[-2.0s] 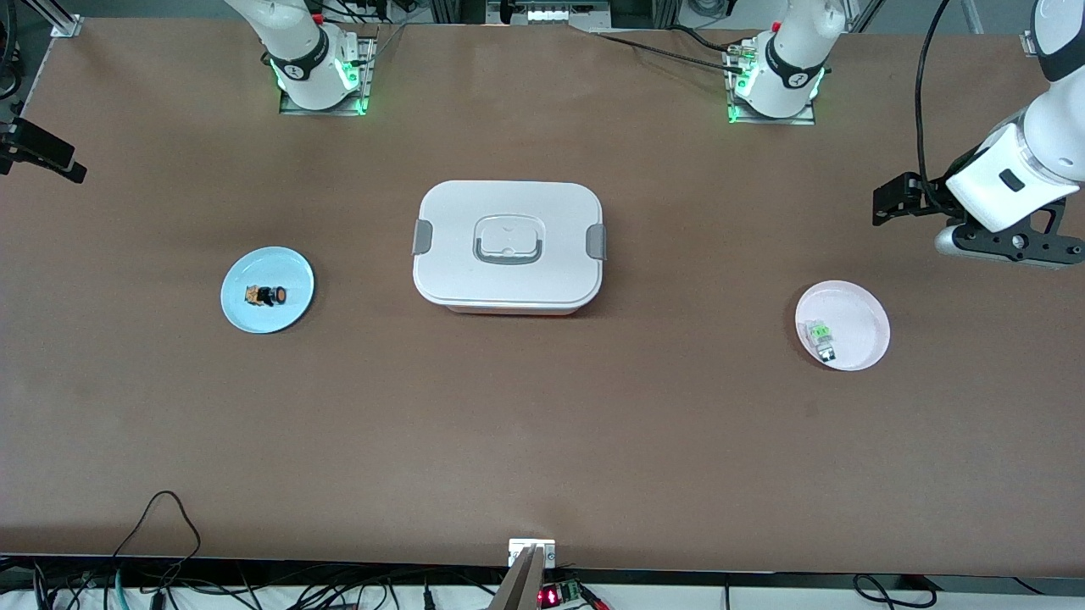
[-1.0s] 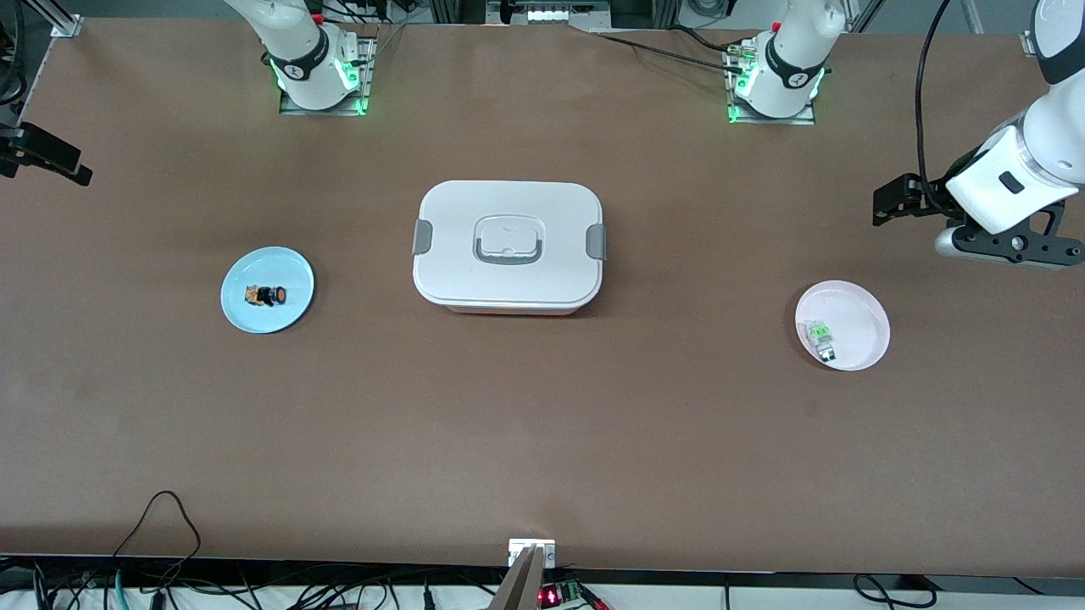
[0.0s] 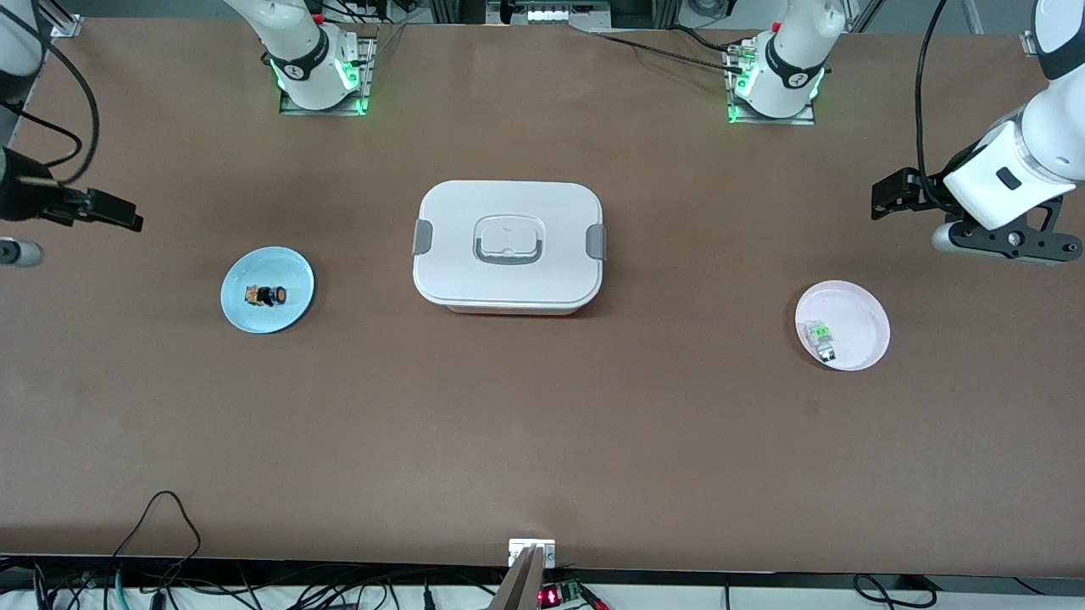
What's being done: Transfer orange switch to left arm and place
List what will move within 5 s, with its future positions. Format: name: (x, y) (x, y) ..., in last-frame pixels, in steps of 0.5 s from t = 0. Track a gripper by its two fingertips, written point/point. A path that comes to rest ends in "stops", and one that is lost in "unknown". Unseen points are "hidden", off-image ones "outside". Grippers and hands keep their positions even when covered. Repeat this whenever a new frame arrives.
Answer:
robot's right gripper: (74, 219)/(136, 224) (114, 262)/(174, 265) (172, 284)/(226, 284) (207, 286)/(256, 285) (216, 289)/(262, 283) (223, 297)/(268, 294) (226, 297)/(271, 294) (235, 297)/(279, 294) (240, 299)/(283, 296) (241, 299)/(284, 296) (249, 296)/(281, 293)

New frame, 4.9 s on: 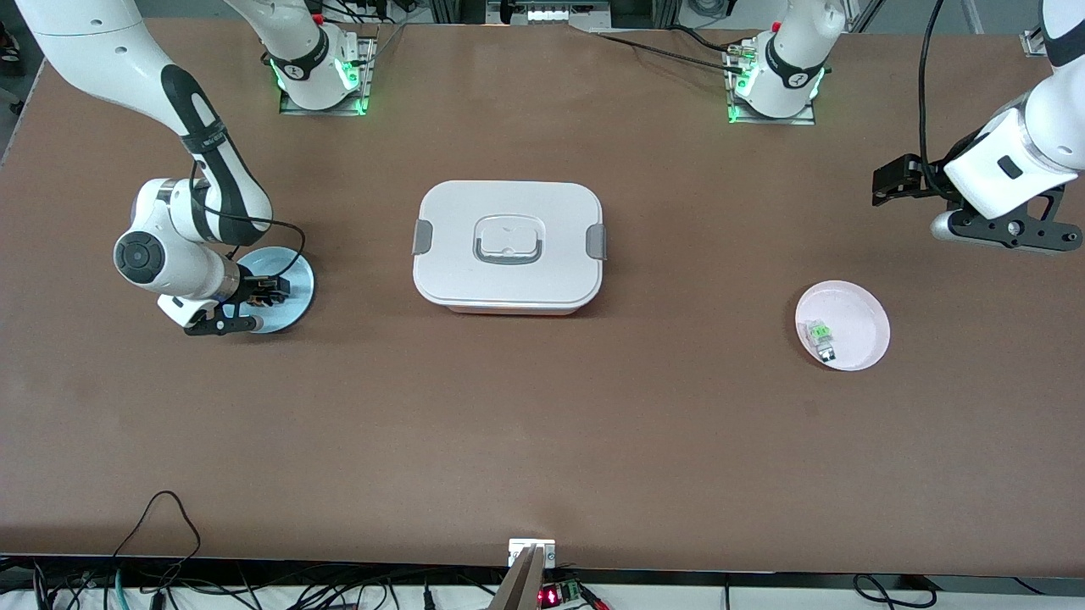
orange and black switch: (266, 295) (258, 297) (237, 303) (201, 317) (221, 330) (258, 330) (343, 309) (389, 294) (435, 274) (489, 269) (509, 264)
robot's left gripper: (877, 199)/(944, 209) (876, 199)/(944, 209) (876, 199)/(943, 209) (878, 199)/(945, 208) (829, 182)/(891, 198) (773, 151)/(819, 178) (746, 167)/(761, 195) (691, 202)/(693, 229) (579, 244)/(586, 264) (502, 239)/(514, 257) (502, 265)/(513, 279)
robot's right gripper: (248, 296)/(283, 293) (248, 297)/(280, 294) (214, 304)/(250, 300) (182, 324)/(223, 316) (203, 341)/(246, 325) (247, 351)/(281, 316) (347, 335)/(367, 287) (394, 325)/(407, 272) (446, 305)/(456, 252) (494, 297)/(504, 247) (513, 294)/(523, 244)

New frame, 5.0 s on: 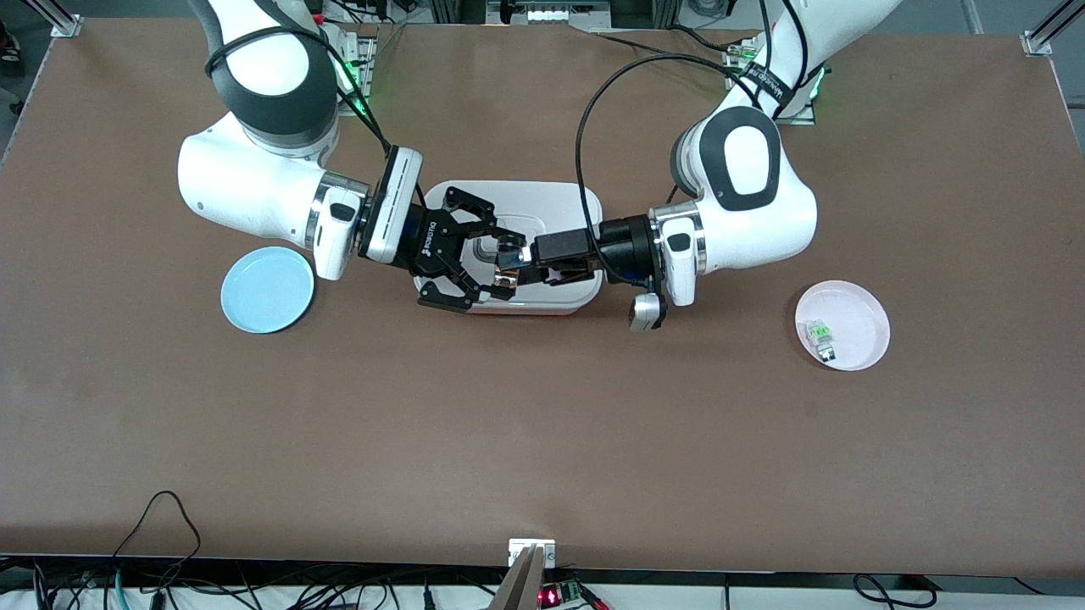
orange and black switch: (509, 264) (511, 262) (512, 261) (521, 265) (571, 284) (664, 287) hidden hidden hidden hidden (853, 327)
robot's left gripper: (503, 262)/(513, 277) (496, 274)/(502, 282) (494, 272)/(500, 280) (500, 277)/(505, 285) (546, 301)/(551, 310) (640, 285)/(651, 298) (730, 275)/(747, 290) (807, 294)/(826, 309) (851, 323)/(864, 342) (862, 321)/(870, 340) (846, 323)/(853, 341)
robot's right gripper: (511, 294)/(522, 244) (520, 291)/(530, 241) (512, 299)/(527, 232) (490, 302)/(510, 233) (422, 329)/(439, 262) (353, 338)/(367, 280) (294, 337)/(325, 292) (246, 338)/(296, 319) (155, 285)/(218, 280) (59, 264)/(125, 273) (54, 235)/(121, 243)

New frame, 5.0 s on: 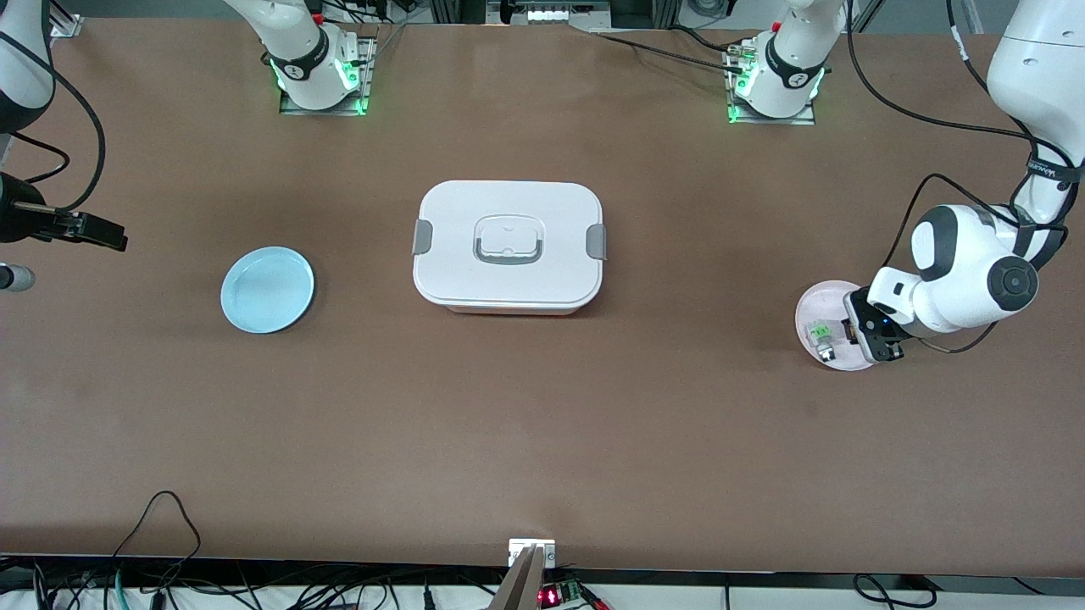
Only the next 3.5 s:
robot's left gripper: (846, 323)/(854, 341) (842, 315)/(854, 346) (855, 304)/(872, 346) (897, 265)/(924, 307) (875, 229)/(924, 258) (885, 240)/(949, 261) (894, 243)/(962, 249) (897, 230)/(963, 233)
robot's right gripper: (54, 236)/(121, 245) (46, 241)/(115, 247) (44, 239)/(111, 244) (43, 230)/(110, 237) (27, 215)/(96, 222) (25, 202)/(94, 209) (33, 195)/(101, 202) (32, 189)/(100, 196)

